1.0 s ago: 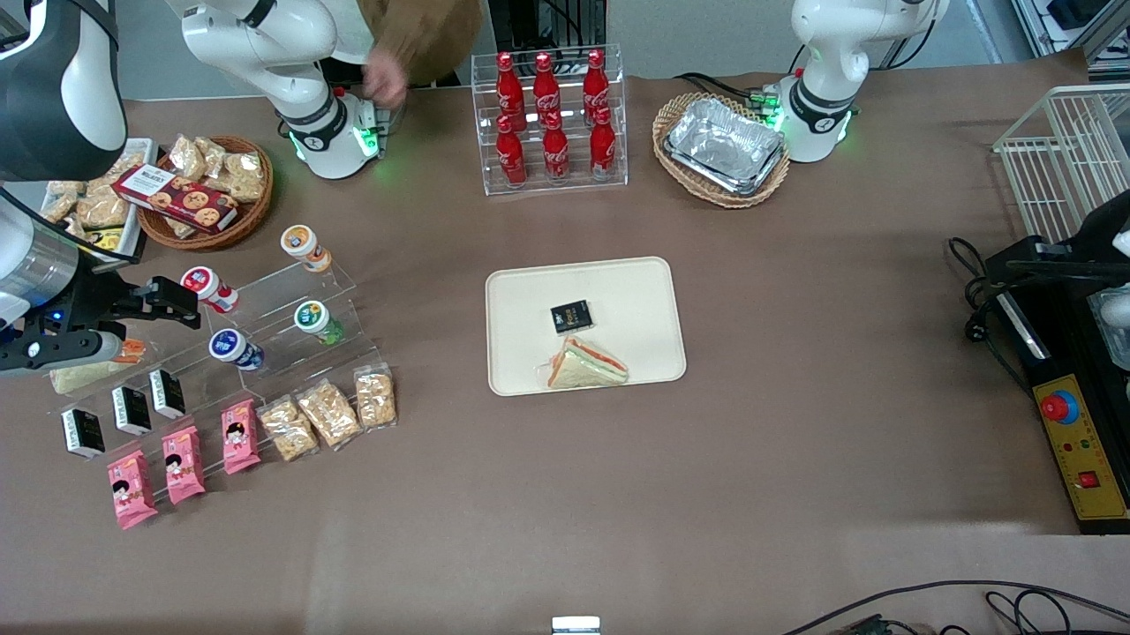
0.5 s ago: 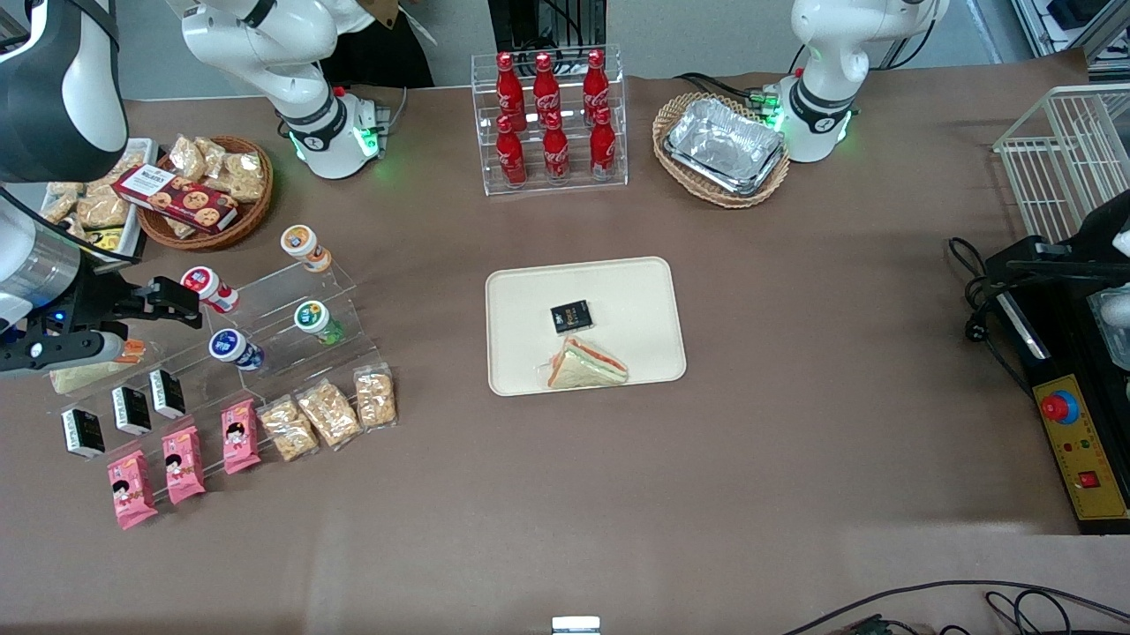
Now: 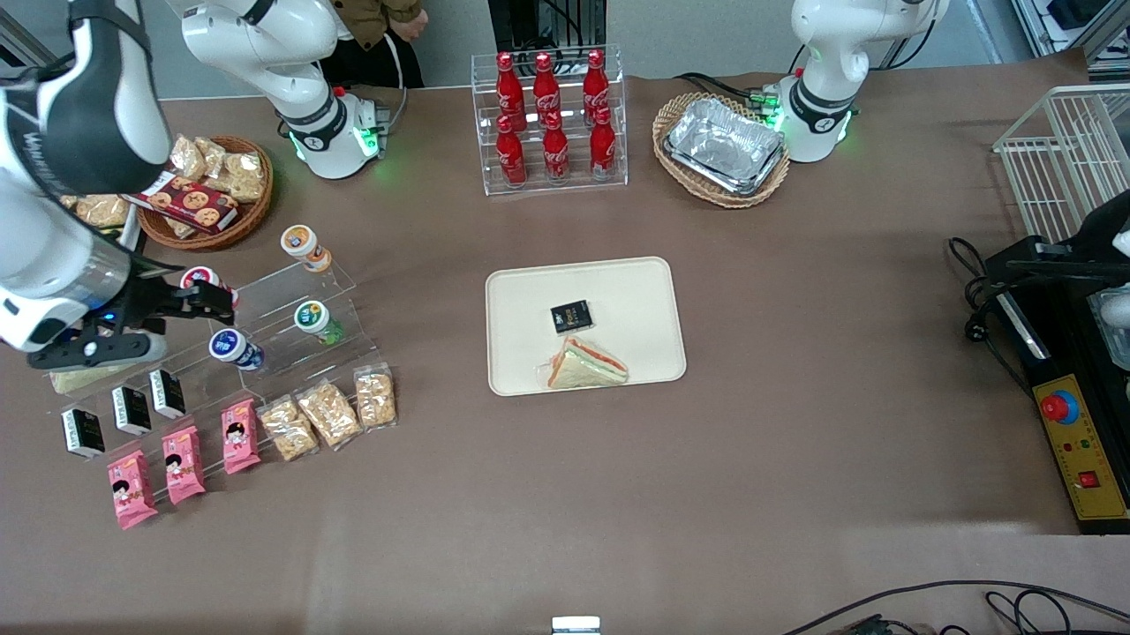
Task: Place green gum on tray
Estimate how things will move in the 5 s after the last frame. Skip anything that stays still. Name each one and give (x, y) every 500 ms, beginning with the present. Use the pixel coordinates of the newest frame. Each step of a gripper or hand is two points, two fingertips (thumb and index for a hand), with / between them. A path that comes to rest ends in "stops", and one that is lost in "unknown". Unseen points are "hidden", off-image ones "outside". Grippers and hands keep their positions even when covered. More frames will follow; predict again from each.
green gum bottle: (318, 321) (318, 321) (318, 321) (318, 321) (318, 321) (318, 321) (318, 323) (308, 329) (278, 320) (267, 294) (325, 285)
human hand: (403, 26)/(406, 41) (414, 33)/(423, 40) (403, 27)/(411, 34) (392, 21)/(400, 28) (387, 18)/(394, 25) outside outside outside outside outside (378, 25)/(385, 34)
gripper: (167, 328)/(230, 319) (212, 314)/(270, 306) (241, 323)/(294, 317) (274, 320)/(325, 316) (285, 320)/(333, 317) (291, 318)/(336, 315) (301, 320)/(331, 319) (293, 327)/(323, 326) (255, 317)/(290, 316) (224, 279)/(263, 276) (321, 265)/(357, 269)

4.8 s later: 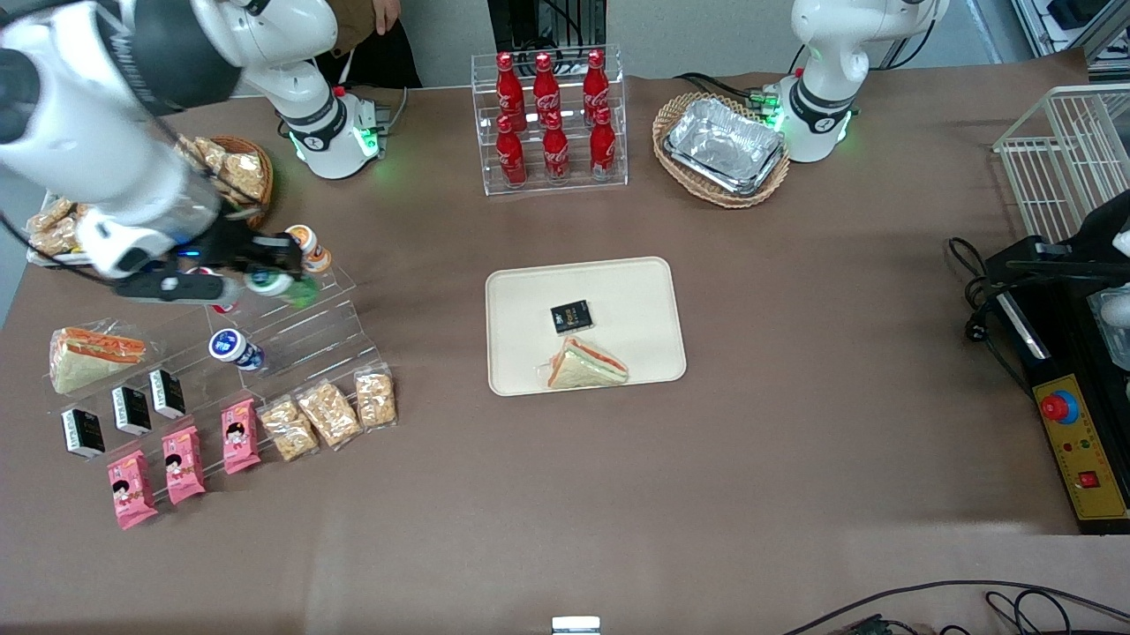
green gum bottle: (282, 284) (384, 288) (456, 294) (490, 301) (503, 302) stops
human hand: (378, 25)/(385, 34) outside outside (436, 22)/(444, 31) (461, 14)/(468, 23) outside (448, 10)/(457, 18) (444, 10)/(453, 17) outside outside outside
gripper: (263, 274)/(300, 275) (382, 262)/(418, 269) (456, 287)/(486, 296) (475, 289)/(502, 297) (490, 289)/(517, 298) (500, 290)/(526, 299) (503, 290)/(529, 299) (496, 286)/(536, 300) (495, 289)/(535, 303) (460, 284)/(506, 296) (409, 262)/(466, 270)

